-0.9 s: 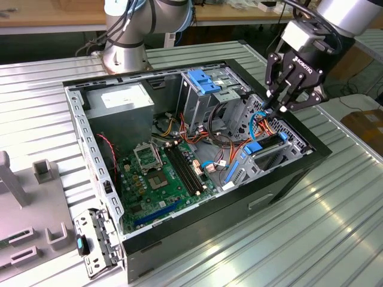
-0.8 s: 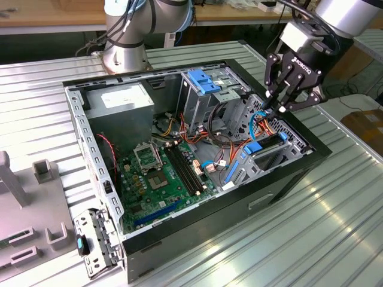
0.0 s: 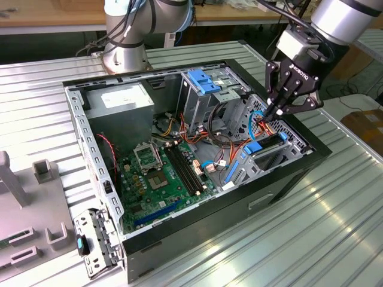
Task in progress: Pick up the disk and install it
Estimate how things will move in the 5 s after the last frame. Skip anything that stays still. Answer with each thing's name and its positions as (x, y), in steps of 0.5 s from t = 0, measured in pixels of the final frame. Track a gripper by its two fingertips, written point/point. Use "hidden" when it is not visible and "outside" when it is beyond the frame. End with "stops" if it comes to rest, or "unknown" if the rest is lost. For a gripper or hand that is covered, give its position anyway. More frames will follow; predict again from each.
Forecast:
blue SATA cable: (255, 120) (255, 121) (256, 123) (256, 124) (256, 125) (256, 126) stops
gripper: (268, 115)/(270, 117) (269, 116)/(272, 119) (271, 120)/(273, 122) (270, 124)/(272, 126) (271, 128)/(273, 130) (272, 130)/(274, 132) (271, 131)/(273, 134) stops

